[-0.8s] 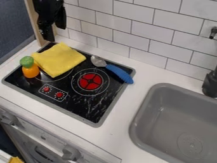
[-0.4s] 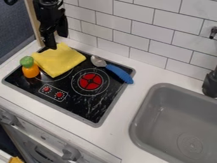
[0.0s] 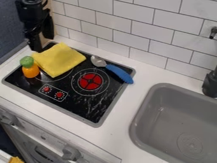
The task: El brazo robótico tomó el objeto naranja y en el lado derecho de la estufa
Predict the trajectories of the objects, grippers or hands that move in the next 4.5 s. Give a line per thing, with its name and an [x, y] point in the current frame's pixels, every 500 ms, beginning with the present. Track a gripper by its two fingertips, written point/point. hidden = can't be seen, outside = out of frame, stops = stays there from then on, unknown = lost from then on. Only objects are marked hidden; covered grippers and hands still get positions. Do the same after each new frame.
orange toy fruit with green top: [30, 68] [30, 68] [30, 68] [30, 68] [28, 67] [42, 62] [65, 69] [75, 78] stops
black robot gripper: [39, 51]/[51, 39] [25, 64]/[37, 50] [22, 71]/[33, 57] [25, 70]/[33, 59] [24, 68]/[31, 58] [37, 63]/[44, 53] [61, 70]/[69, 60] [70, 80]/[79, 69] [66, 86]/[80, 70] [63, 78]/[78, 62]

